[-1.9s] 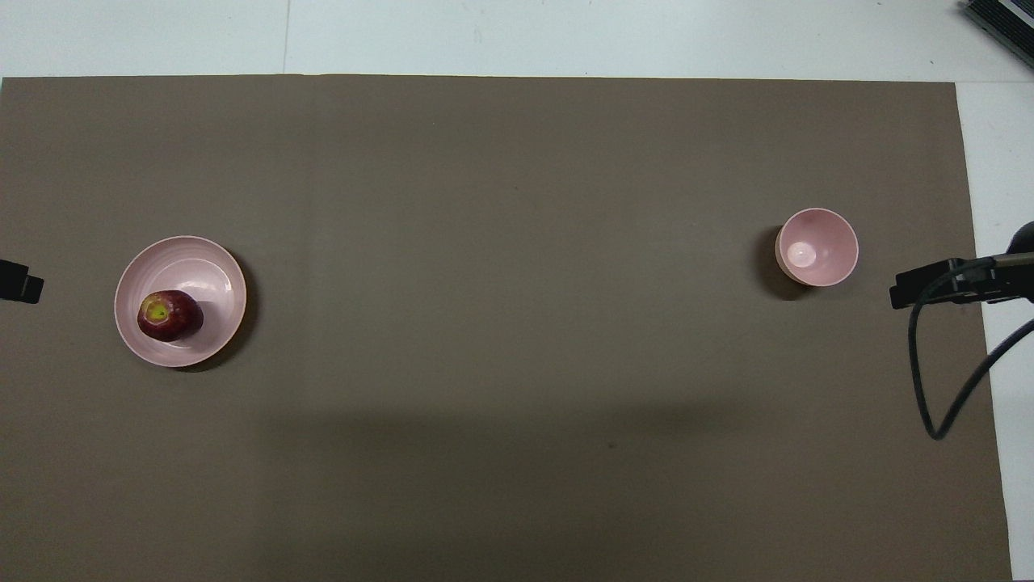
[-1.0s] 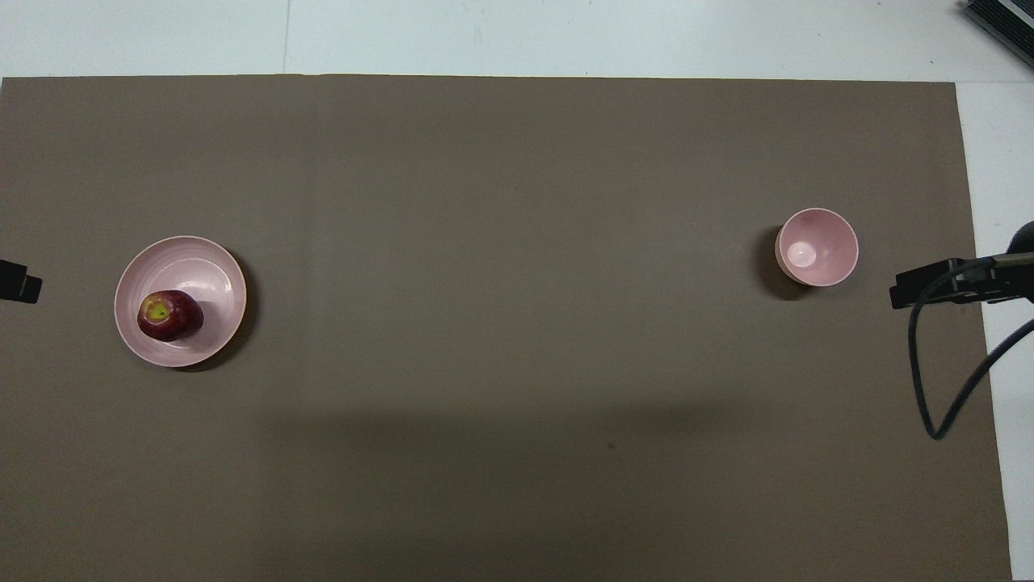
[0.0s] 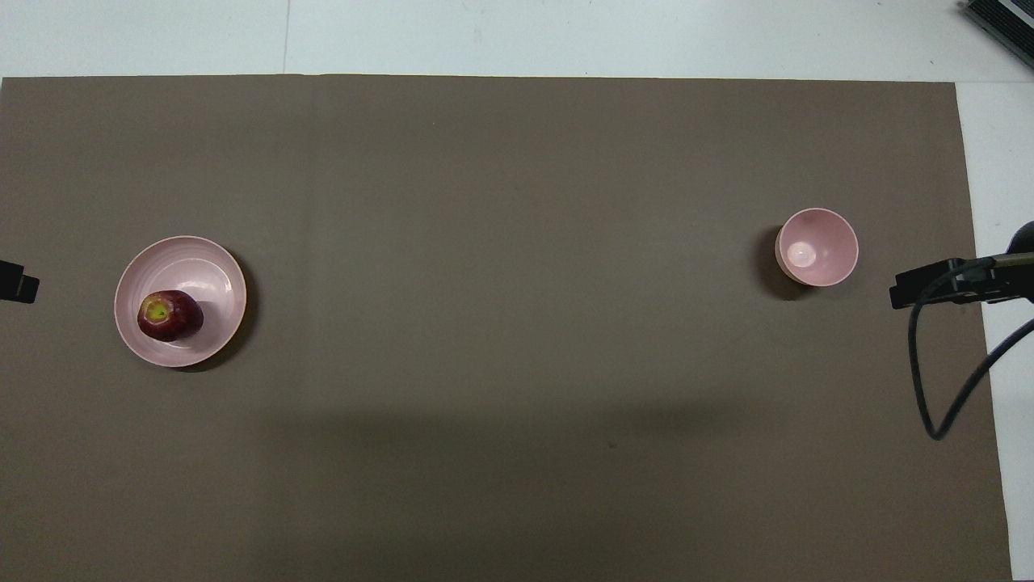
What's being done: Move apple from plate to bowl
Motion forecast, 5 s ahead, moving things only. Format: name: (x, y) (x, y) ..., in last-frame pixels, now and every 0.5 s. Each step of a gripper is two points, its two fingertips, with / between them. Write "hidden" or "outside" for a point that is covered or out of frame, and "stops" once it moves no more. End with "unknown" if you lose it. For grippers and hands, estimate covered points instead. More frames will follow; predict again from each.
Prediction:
dark red apple: (170, 315) (170, 315) (170, 315) (170, 315) (170, 315) (170, 315) (170, 315) (164, 303) (203, 303) (304, 307) (395, 308)
robot's left gripper: (25, 289)/outside (17, 291)/outside (47, 299)/outside (111, 318)/(40, 306) (162, 313)/(97, 300) (191, 312)/(131, 299) (196, 317)/(138, 306) (188, 306)/(140, 296) (222, 304)/(172, 292) (334, 301)/(288, 300) (419, 299)/(379, 310)
robot's right gripper: (984, 295)/(896, 299) (984, 295)/(896, 299) (983, 295)/(895, 299) (983, 295)/(895, 299) (983, 295)/(895, 299) (983, 295)/(895, 299) (983, 295)/(895, 299) (983, 295)/(895, 299) (976, 279)/(889, 284) (888, 298)/(813, 275) (729, 321)/(682, 264)

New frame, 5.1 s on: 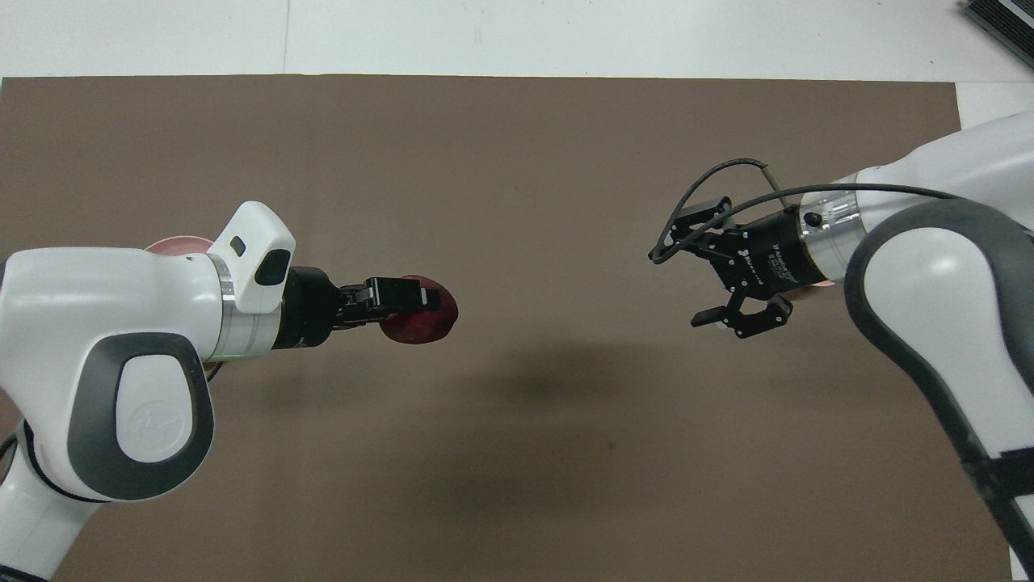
dark red apple: (418, 309) (437, 303) (449, 291) (453, 281) (461, 280) (470, 284) (478, 289) (478, 287) (494, 282) (559, 272) (668, 262)
robot's left gripper: (433, 296)/(394, 309) (450, 285)/(414, 303) (461, 273)/(426, 293) (462, 260)/(428, 283) (470, 258)/(435, 282) (485, 264)/(449, 287) (490, 267)/(454, 290) (490, 266)/(453, 290) (483, 273)/(433, 296) (410, 307)/(348, 312) (320, 297)/(253, 289)
robot's right gripper: (693, 318)/(654, 258) (592, 296)/(584, 223) (516, 299)/(521, 225) (490, 327)/(491, 253) (482, 334)/(482, 260) (479, 329)/(480, 254) (471, 319)/(470, 257) (470, 318)/(470, 255) (485, 315)/(483, 253) (546, 307)/(536, 250) (682, 277)/(658, 230)

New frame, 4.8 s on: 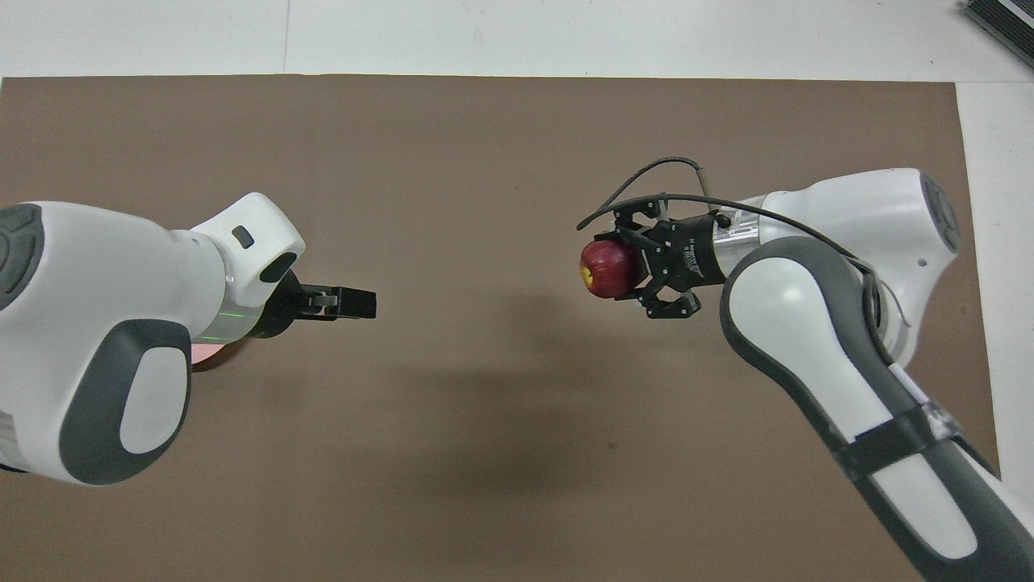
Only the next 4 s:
dark red apple: (612, 268) (742, 254) (845, 238) (825, 242) (814, 243) stops
robot's left gripper: (365, 306)/(299, 305) (266, 276)/(193, 266) (209, 264)/(129, 255) (111, 277)/(21, 264) (51, 274)/outside (30, 282)/outside (29, 291)/outside stops
robot's right gripper: (621, 291)/(604, 239) (755, 268)/(718, 234) (868, 244)/(820, 226) (851, 245)/(805, 230) (837, 250)/(789, 234) (886, 245)/(823, 230) (948, 281)/(870, 270) (983, 318)/(898, 306) (969, 315)/(884, 308)

